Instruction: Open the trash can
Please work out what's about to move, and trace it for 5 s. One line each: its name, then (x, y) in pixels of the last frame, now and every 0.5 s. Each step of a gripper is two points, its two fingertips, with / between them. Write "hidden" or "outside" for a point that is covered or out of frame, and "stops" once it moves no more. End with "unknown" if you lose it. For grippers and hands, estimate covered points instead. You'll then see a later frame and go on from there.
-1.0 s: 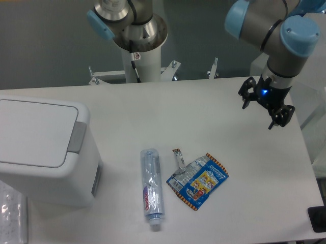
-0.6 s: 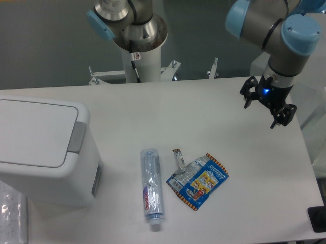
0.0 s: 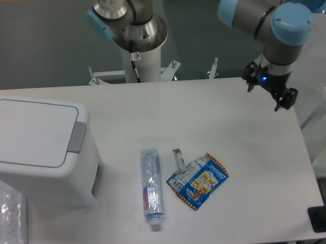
white trash can lid: (35, 133) (35, 133) (35, 133) (35, 133) (35, 133) (35, 133) (35, 133) (35, 133) (35, 133) (35, 133) (24, 122)
gripper: (277, 108)/(252, 90) (239, 111)/(207, 102) (197, 121)/(162, 115) (166, 127)/(129, 122) (130, 147)/(92, 142) (112, 150)/(73, 144) (115, 149)/(77, 142) (117, 146)/(79, 141) stops

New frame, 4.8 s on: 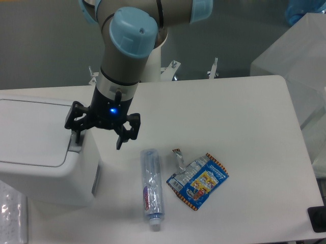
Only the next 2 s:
white trash can lid: (35, 133) (3, 102) stops
gripper: (117, 146)/(79, 141) (119, 146)/(81, 141) (143, 144)/(105, 140) (185, 141)/(148, 135) (223, 137)/(189, 129)

